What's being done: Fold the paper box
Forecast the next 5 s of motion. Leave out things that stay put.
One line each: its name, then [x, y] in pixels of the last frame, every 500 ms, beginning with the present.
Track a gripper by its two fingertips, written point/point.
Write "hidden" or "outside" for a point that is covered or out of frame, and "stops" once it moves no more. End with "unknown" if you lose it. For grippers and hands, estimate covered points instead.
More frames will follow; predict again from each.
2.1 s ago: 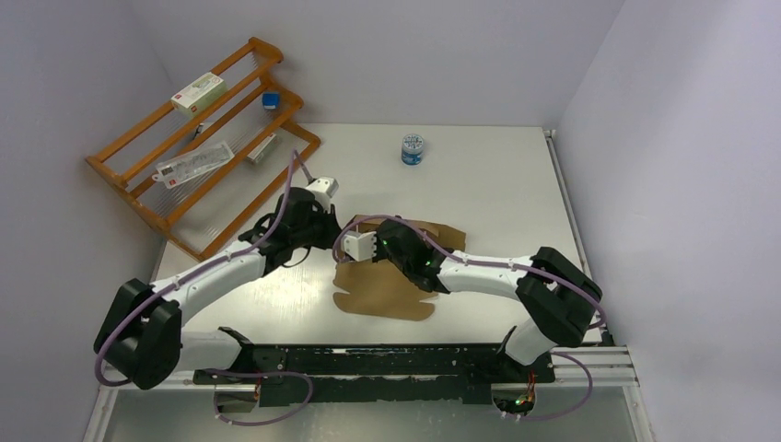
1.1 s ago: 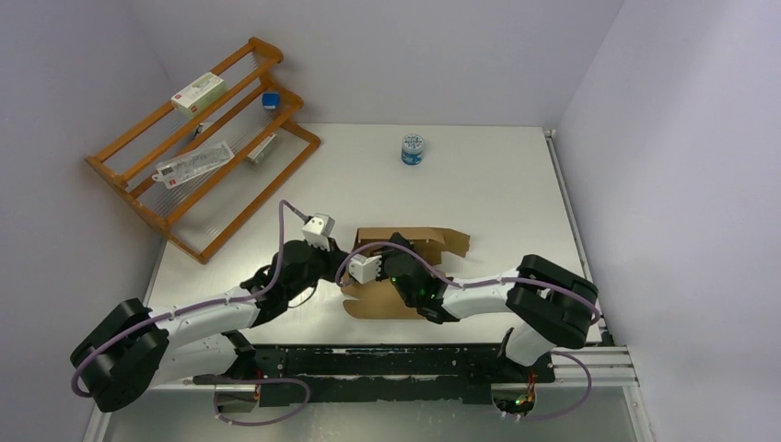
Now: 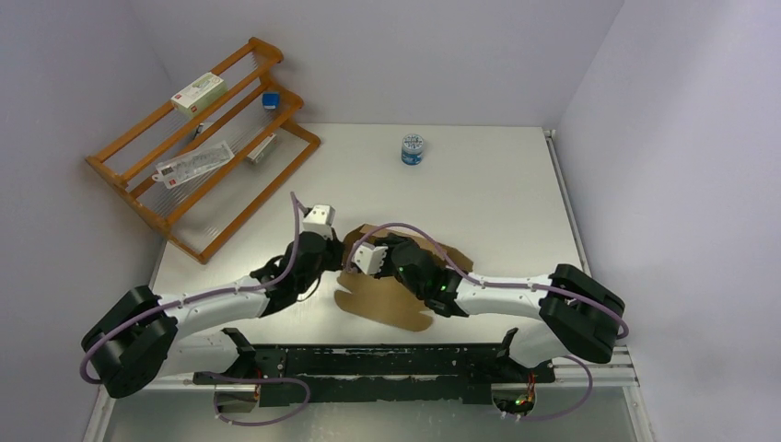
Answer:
brown cardboard box blank: [394, 275] [376, 266] [374, 268] [370, 266] [373, 267] [374, 270] [375, 271] [375, 269] [374, 269] [367, 273] [360, 273]
robot's left gripper: [344, 243]/[344, 243] [342, 219]/[342, 219] [334, 217]/[335, 217] [339, 210]/[339, 210] [344, 215]/[344, 215] [347, 237]/[347, 237] [347, 247]/[351, 248] [327, 223]/[340, 227] [310, 194]/[323, 195] [321, 190]/[334, 193] [319, 194]/[332, 197]
robot's right gripper: [384, 244]/[388, 233] [385, 238]/[389, 227] [392, 243]/[395, 234] [397, 238]/[397, 237] [399, 240]/[399, 240] [397, 245]/[397, 245] [397, 248]/[397, 247] [400, 248]/[400, 248] [404, 250]/[404, 250] [396, 256]/[396, 249] [384, 242]/[385, 233]

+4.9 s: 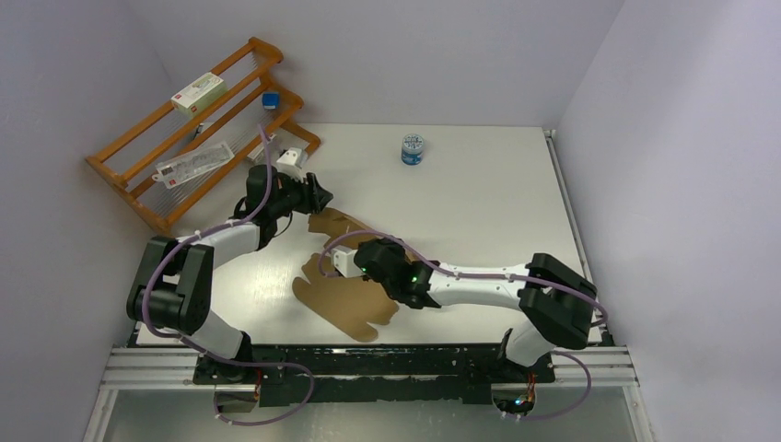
brown cardboard box blank: [360, 274] [362, 270] [364, 268] [365, 267] [369, 267] [385, 255] [388, 254] [392, 253] [398, 262] [399, 270] [400, 277]
robot's left gripper: [319, 192]/[332, 195] [322, 196]/[333, 199] [314, 200]/[326, 203] [310, 199]/[323, 202] [308, 200]/[321, 202] [305, 198]/[317, 199] [301, 199]/[312, 198] [322, 213]/[332, 213] [341, 217]/[348, 219] [350, 234]/[356, 237] [350, 248]/[356, 252]
robot's right gripper: [387, 245]/[388, 236] [378, 229]/[379, 223] [384, 206]/[389, 193] [382, 223]/[387, 210] [389, 224]/[390, 222] [385, 206]/[385, 206] [385, 201]/[385, 200] [387, 212]/[387, 211] [395, 219]/[395, 218] [398, 227]/[398, 227] [394, 236]/[394, 236]

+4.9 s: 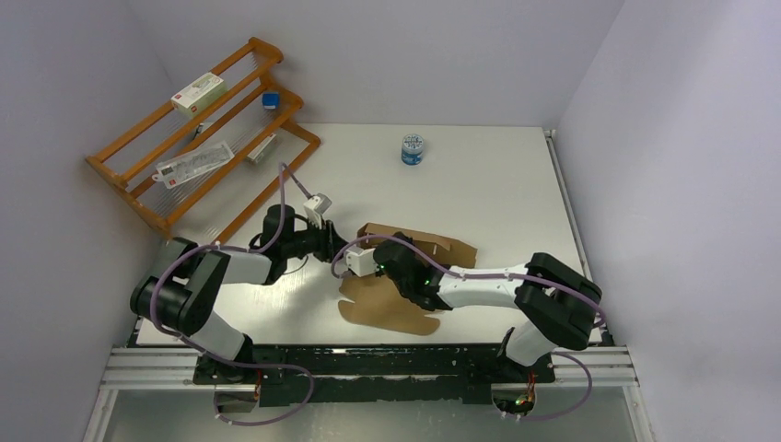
brown cardboard box blank: [400, 275] [399, 285] [398, 292] [397, 295] [394, 295] [390, 294] [386, 292] [382, 288] [378, 278] stops
robot's left gripper: [350, 245]/[356, 249] [346, 250]/[354, 256] [343, 265]/[352, 272] [346, 274]/[356, 282] [348, 272]/[360, 280] [351, 268]/[361, 275] [347, 258]/[357, 261] [346, 248]/[350, 249] [340, 243]/[342, 243] [335, 242]/[337, 242] [350, 236]/[351, 237]
robot's right gripper: [397, 233]/[397, 233] [394, 246]/[394, 246] [393, 257]/[393, 257] [390, 260]/[390, 259] [389, 261]/[389, 261] [383, 263]/[383, 262] [378, 260]/[378, 260] [373, 255]/[373, 254] [378, 252]/[378, 248] [379, 235]/[391, 218] [371, 209]/[393, 191]

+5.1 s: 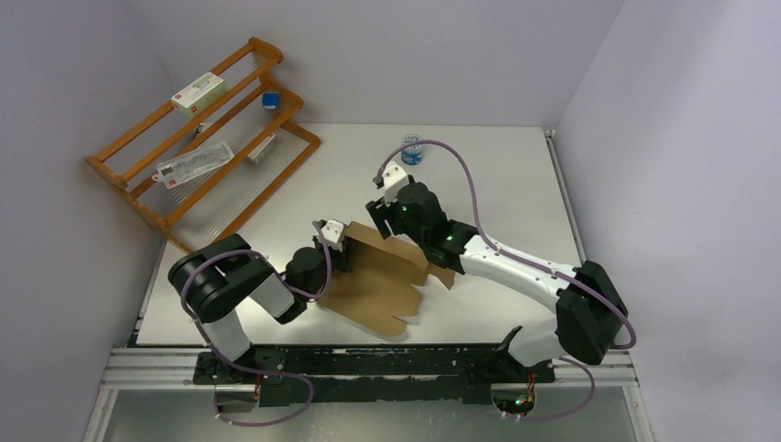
robot's left gripper: [352, 236]/[353, 237] [341, 236]/[355, 242] [321, 235]/[343, 240] [329, 230]/[347, 230] [339, 232]/[348, 232] [338, 236]/[344, 236] [333, 240]/[341, 239] [330, 234]/[347, 233] [338, 243]/[353, 243] [325, 246]/[341, 244] [312, 246]/[330, 243]
robot's right gripper: [377, 214]/[399, 198] [378, 217]/[401, 203] [393, 223]/[417, 211] [394, 230]/[416, 219] [388, 236]/[408, 225] [392, 232]/[412, 221] [403, 236]/[425, 228] [401, 253]/[424, 250] [393, 253]/[413, 252] [377, 229]/[394, 228] [387, 215]/[407, 213]

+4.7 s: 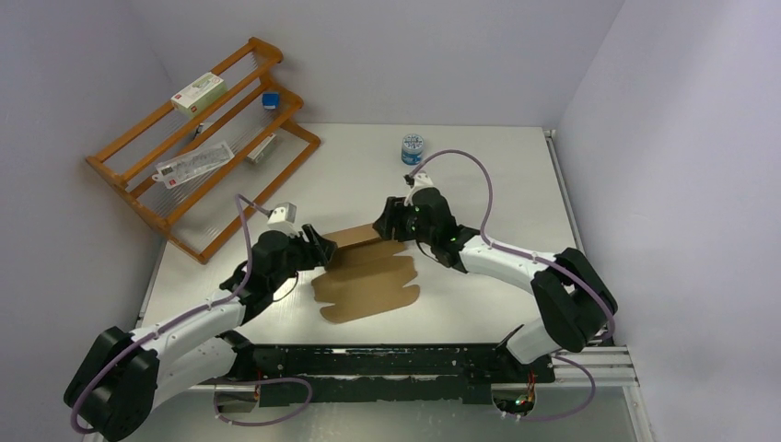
brown cardboard box blank: [365, 272] [363, 271] [362, 270] [362, 270] [360, 270] [359, 271] [360, 270] [361, 270] [362, 270] [362, 270] [340, 232]
robot's left gripper: [317, 245]/[334, 242] [310, 246]/[329, 243] [310, 243]/[330, 240] [311, 243]/[330, 241] [313, 244]/[332, 241] [309, 240]/[329, 238] [303, 238]/[324, 236] [302, 241]/[325, 239] [305, 240]/[328, 239] [307, 240]/[330, 239] [314, 241]/[336, 240]
robot's right gripper: [375, 224]/[392, 222] [395, 221]/[413, 220] [403, 241]/[414, 242] [396, 245]/[402, 246] [383, 250]/[386, 249] [384, 242]/[396, 236] [398, 213]/[416, 205] [400, 214]/[413, 200] [395, 226]/[402, 213] [395, 227]/[398, 223] [391, 223]/[394, 221]

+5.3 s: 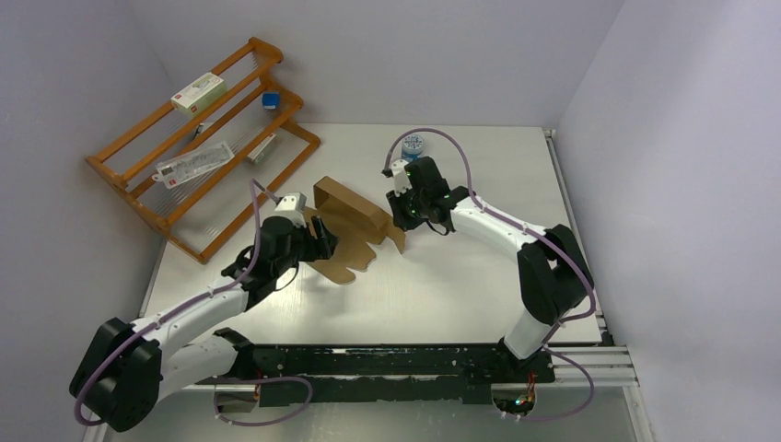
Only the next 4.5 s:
brown cardboard box blank: [339, 230] [338, 230] [338, 228] [336, 226] [336, 219] [333, 211] [326, 215] [323, 213] [324, 212] [330, 221]
robot's left gripper: [315, 237]/[337, 237] [346, 240]/[366, 248] [364, 237]/[386, 248] [360, 231]/[381, 239] [356, 225]/[370, 227] [351, 224]/[363, 224] [358, 227]/[368, 228] [344, 218]/[360, 219] [326, 218]/[337, 216] [335, 228]/[343, 227]
robot's right gripper: [395, 224]/[399, 220] [392, 227]/[395, 225] [392, 227]/[392, 227] [389, 229]/[389, 228] [388, 229]/[388, 228] [383, 227]/[383, 227] [375, 223]/[375, 223] [373, 221]/[373, 221] [374, 221]/[374, 220] [380, 215]/[381, 215]

